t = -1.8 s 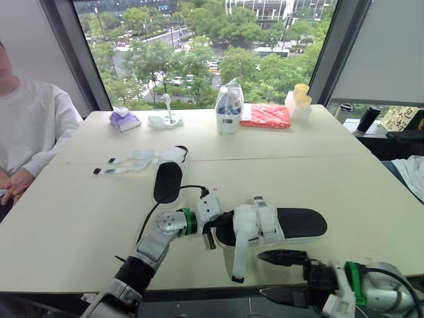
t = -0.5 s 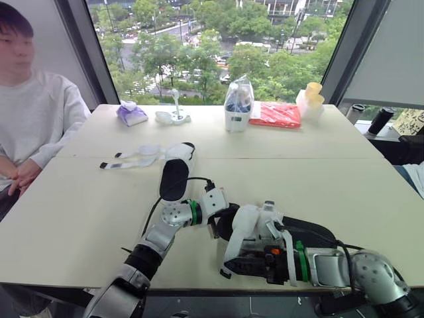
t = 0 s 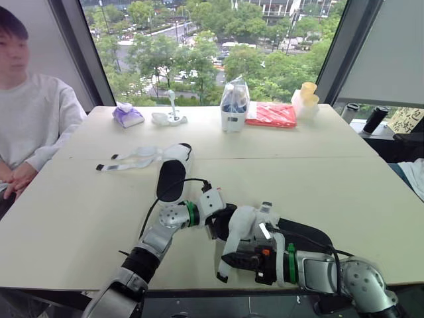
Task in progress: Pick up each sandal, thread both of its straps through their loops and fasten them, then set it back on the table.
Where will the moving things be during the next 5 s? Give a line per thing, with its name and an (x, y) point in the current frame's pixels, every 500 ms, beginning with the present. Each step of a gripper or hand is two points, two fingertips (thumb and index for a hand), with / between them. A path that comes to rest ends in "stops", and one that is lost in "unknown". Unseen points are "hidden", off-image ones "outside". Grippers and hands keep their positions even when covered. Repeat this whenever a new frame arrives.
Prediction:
right gripper: (223, 256)/(221, 258) (237, 227)/(235, 227) (241, 222)/(240, 223) (245, 220)/(243, 222) (248, 221)/(246, 222) (250, 221)/(249, 223) (243, 226)/(242, 228) (241, 225)/(239, 229) (237, 227)/(230, 238) (234, 233)/(224, 242) (219, 242)/(211, 246)

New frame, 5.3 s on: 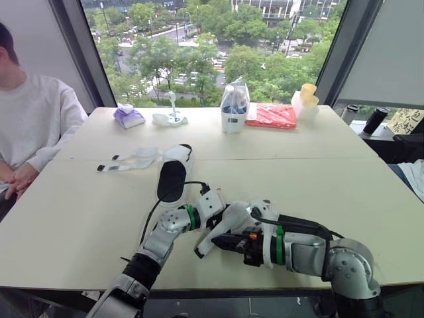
white strap sandal with black insole: (272, 233) (272, 232) (272, 232) (282, 231) (293, 231) (291, 228) (285, 226) (285, 227) (286, 227) (288, 231) (288, 231)
left gripper: (244, 211)/(244, 216) (243, 211)/(243, 216) (244, 211)/(244, 216) (255, 212)/(255, 217) (265, 213)/(265, 218) (261, 214)/(261, 218) (252, 214)/(252, 219) (252, 214)/(252, 219) (255, 214)/(255, 219) (257, 213)/(257, 218) (253, 213)/(253, 217)
right gripper: (215, 238)/(211, 240) (211, 245)/(206, 245) (205, 244)/(200, 240) (218, 246)/(214, 244) (231, 247)/(227, 248) (229, 252)/(225, 252) (223, 255)/(219, 254) (221, 252)/(217, 250) (244, 247)/(241, 248) (260, 213)/(258, 214) (259, 216)/(258, 218)
human hand on the right: (9, 180)/(6, 199) (8, 180)/(6, 198) (8, 179)/(5, 197) (6, 178)/(4, 197) (5, 178)/(3, 196) (2, 181)/(1, 199) (0, 185)/(0, 202) (0, 185)/(0, 202) (0, 184)/(0, 201) (3, 180)/(1, 199) (3, 180)/(1, 199)

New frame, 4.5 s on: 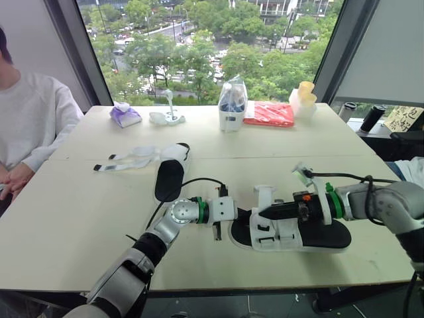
white strap sandal with black insole: (288, 231) (288, 231) (288, 232) (288, 232) (289, 233) (289, 238) (288, 238) (290, 237) (290, 237) (294, 237) (296, 237)
left gripper: (257, 213)/(257, 218) (253, 213)/(253, 217) (250, 212)/(249, 216) (246, 211)/(245, 215) (241, 212)/(240, 214) (241, 212)/(240, 215) (231, 233)/(234, 250) (235, 213)/(239, 239) (252, 234)/(253, 246) (264, 228)/(263, 235) (267, 223)/(266, 229)
right gripper: (260, 213)/(258, 214) (259, 216)/(258, 218) (258, 220)/(257, 221) (258, 223)/(256, 225) (260, 229)/(258, 231) (258, 232)/(257, 233) (257, 229)/(256, 230) (258, 228)/(257, 229) (257, 223)/(256, 224) (264, 224)/(263, 225) (269, 230)/(268, 232)

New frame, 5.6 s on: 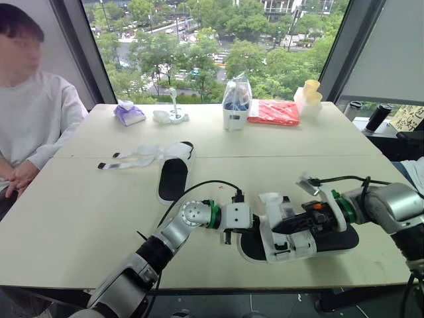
left gripper: (267, 223)/(266, 229) (267, 223)/(266, 229) (268, 221)/(267, 227) (267, 216)/(266, 221) (268, 214)/(267, 218) stops
right gripper: (273, 229)/(272, 231) (274, 238)/(273, 240) (278, 248)/(276, 250) (291, 250)/(289, 259) (284, 262)/(278, 273) (278, 263)/(272, 272) (275, 267)/(271, 273) (279, 299)/(277, 302) (274, 268)/(272, 270) (269, 232)/(267, 233) (266, 221)/(264, 221)

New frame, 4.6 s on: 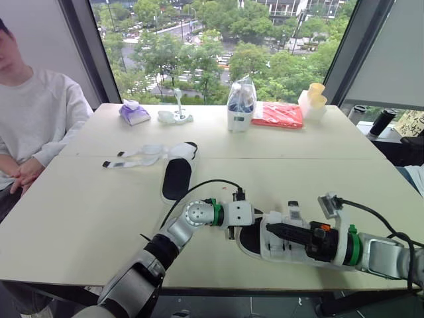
white strap sandal with black insole: (299, 242) (300, 242) (301, 242) (301, 242) (300, 242) (299, 242) (299, 241) (301, 242) (303, 218) (307, 202) (311, 190)
white strap sandal with black insole: (180, 172) (180, 172) (180, 172) (180, 172) (179, 172) (177, 172) (177, 172) (178, 171) (176, 171) (173, 172) (170, 173)
left gripper: (266, 213)/(265, 218) (266, 213)/(265, 218) (266, 213)/(265, 218) (266, 213)/(265, 218) (265, 212)/(264, 218) (253, 210)/(255, 223) (224, 206)/(233, 237) (212, 213)/(222, 245) (211, 213)/(221, 244) (195, 190)/(205, 217) (174, 163)/(186, 183)
right gripper: (268, 226)/(266, 227) (265, 220)/(263, 220) (269, 202)/(263, 211) (271, 200)/(265, 208) (272, 205)/(266, 213) (282, 213)/(276, 222) (307, 228)/(305, 231) (297, 232)/(293, 229) (287, 215)/(283, 211) (288, 208)/(285, 200) (290, 205)/(289, 191)
human hand on the left: (21, 171)/(19, 184) (22, 171)/(19, 184) (22, 170)/(20, 184) (23, 170)/(20, 184) (21, 171)/(19, 184) (19, 172)/(16, 185) (17, 172)/(15, 184) (19, 171)/(16, 184) (16, 172)/(13, 185) (12, 174)/(9, 187) (8, 176)/(6, 189)
human hand on the right: (14, 175)/(11, 193) (15, 175)/(12, 193) (15, 174)/(12, 193) (15, 174)/(13, 193) (14, 175)/(11, 193) (11, 176)/(9, 194) (10, 176)/(8, 195) (12, 175)/(9, 194) (9, 177)/(7, 196) (6, 179)/(4, 198) (3, 181)/(1, 200)

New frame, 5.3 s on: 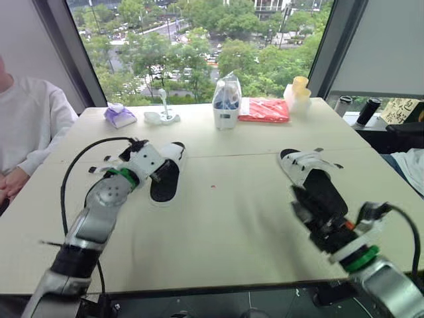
white strap sandal with black insole: (313, 182) (313, 182) (314, 182) (320, 184) (325, 186) (327, 186) (325, 185) (315, 181) (314, 181) (310, 180) (305, 179)
white strap sandal with black insole: (168, 174) (166, 174) (166, 174) (187, 196) (208, 218) (214, 214) (213, 212) (206, 212) (205, 212) (202, 213) (197, 213)
left gripper: (162, 147)/(174, 163) (176, 148)/(178, 158) (177, 150)/(178, 156) (200, 180)/(203, 185) (224, 210)/(229, 214) (230, 209)/(235, 211) (215, 206)/(230, 197) (180, 169)/(195, 187) (165, 178)/(185, 188) (171, 181)/(189, 182) (185, 172)/(196, 173)
right gripper: (291, 203)/(291, 186) (254, 189)/(250, 183) (264, 190)/(248, 209) (269, 197)/(255, 217) (275, 203)/(261, 224) (276, 204)/(262, 225) (273, 204)/(261, 225) (260, 210)/(256, 217) (248, 211)/(246, 214) (236, 212)/(235, 217) (229, 212)/(229, 217)
human hand on the left: (5, 178)/(3, 190) outside outside outside (21, 168)/(18, 181) (21, 168)/(18, 181) (15, 170)/(13, 182) outside outside outside outside
human hand on the right: (1, 183)/(0, 201) (0, 182)/(0, 198) (0, 182)/(0, 197) (6, 177)/(5, 194) (12, 173)/(10, 191) (13, 172)/(11, 191) (8, 174)/(6, 193) (1, 180)/(1, 196) (0, 181)/(0, 197) (0, 184)/(0, 199) (0, 186)/(0, 201)

